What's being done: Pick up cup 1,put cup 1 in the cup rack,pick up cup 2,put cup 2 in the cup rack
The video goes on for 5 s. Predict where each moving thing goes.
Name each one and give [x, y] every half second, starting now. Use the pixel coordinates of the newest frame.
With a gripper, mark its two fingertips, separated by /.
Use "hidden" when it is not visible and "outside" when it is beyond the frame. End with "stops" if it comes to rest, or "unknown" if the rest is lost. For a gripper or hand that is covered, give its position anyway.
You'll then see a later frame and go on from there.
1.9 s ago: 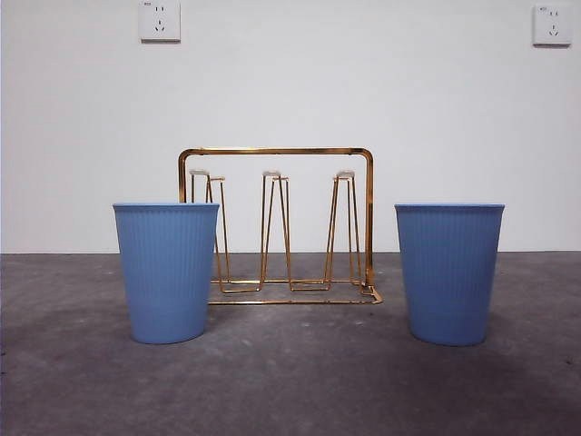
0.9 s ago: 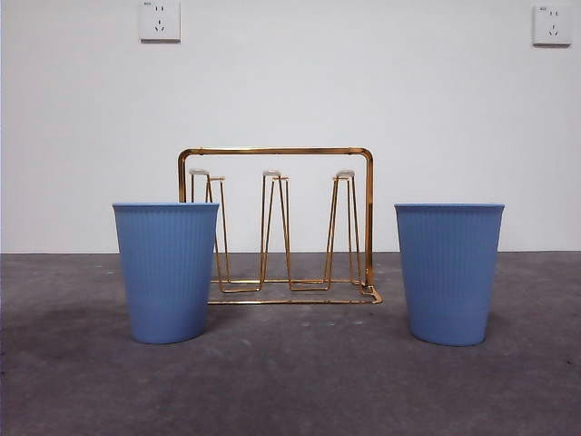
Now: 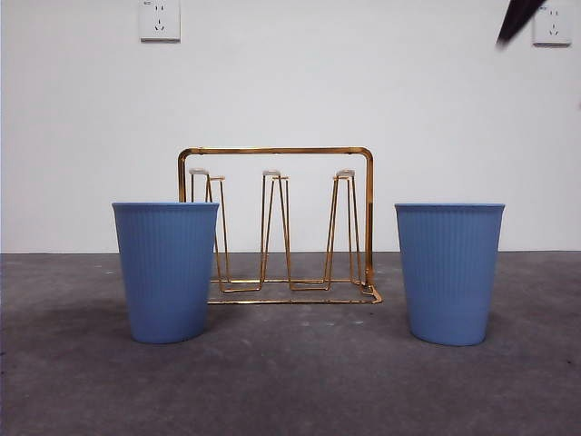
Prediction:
blue ribbed cup: [448, 271] [448, 271] [447, 216] [439, 9] hidden hidden hidden hidden hidden hidden hidden
right gripper: [498, 46]/[579, 107] [436, 221]/[509, 237] [478, 243]/[489, 247] outside outside outside outside outside outside outside outside

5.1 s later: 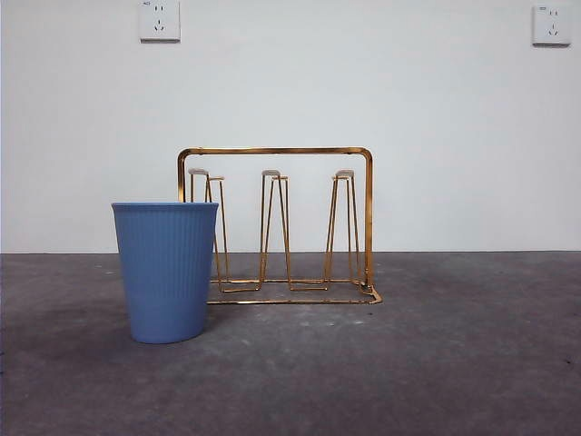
blue ribbed cup: hidden [357, 3] [348, 49] [352, 92] [353, 117] [350, 155] [348, 193] [346, 221] [355, 221] [360, 222] [360, 222]
gold wire cup rack: [276, 227] [276, 227] [276, 227] [276, 227] [276, 227] [276, 227] [276, 227] [278, 227] [284, 227] stops
left gripper: outside outside [320, 57]/[381, 46] [324, 101]/[386, 92] [325, 126]/[386, 120] [323, 166]/[384, 162] [321, 203]/[382, 201] [317, 228]/[381, 231] [321, 265]/[398, 264] [321, 263]/[413, 251] [319, 234]/[418, 210]

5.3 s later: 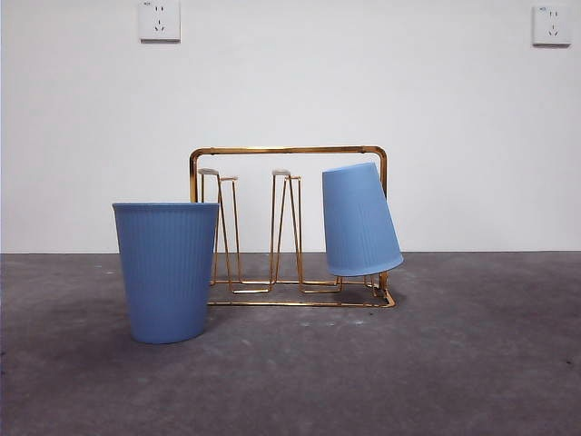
blue ribbed cup: [166, 270] [166, 270] [167, 270] [174, 251] hidden hidden hidden hidden hidden hidden hidden
right gripper: outside [199, 93]/[276, 140] [184, 209]/[238, 235] [213, 231]/[229, 240] outside outside outside outside outside outside outside

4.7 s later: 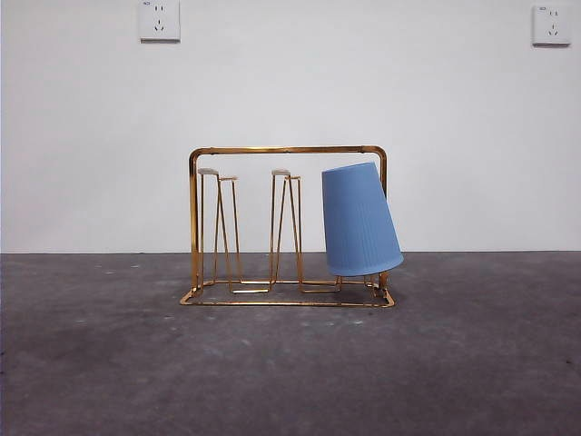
blue ribbed cup: hidden hidden hidden [186, 28] [205, 94] [210, 149] [208, 206] [204, 217] stops
left gripper: outside outside outside outside [189, 109]/[250, 111] [192, 153]/[252, 157] [190, 209]/[250, 217] [185, 221]/[246, 230] [159, 268]/[228, 272] [123, 247]/[198, 242] outside

